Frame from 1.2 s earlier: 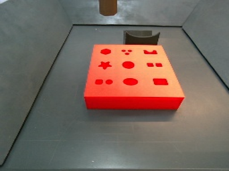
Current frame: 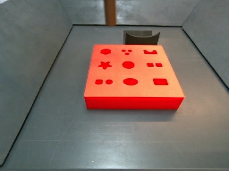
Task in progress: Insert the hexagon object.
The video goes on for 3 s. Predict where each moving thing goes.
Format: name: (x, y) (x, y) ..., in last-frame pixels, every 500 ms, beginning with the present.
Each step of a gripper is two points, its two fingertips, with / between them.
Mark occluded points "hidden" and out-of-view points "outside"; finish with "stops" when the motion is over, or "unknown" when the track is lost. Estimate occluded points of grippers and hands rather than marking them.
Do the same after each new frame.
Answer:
brown hexagonal peg: (110, 7) (102, 25) (103, 29) (104, 33) (105, 38) (104, 45) (104, 50)
robot gripper: outside (95, 22)/(109, 20) (97, 26)/(111, 24) (98, 31)/(112, 28) (99, 35)/(112, 33) (99, 43)/(111, 40) (98, 49)/(110, 46)

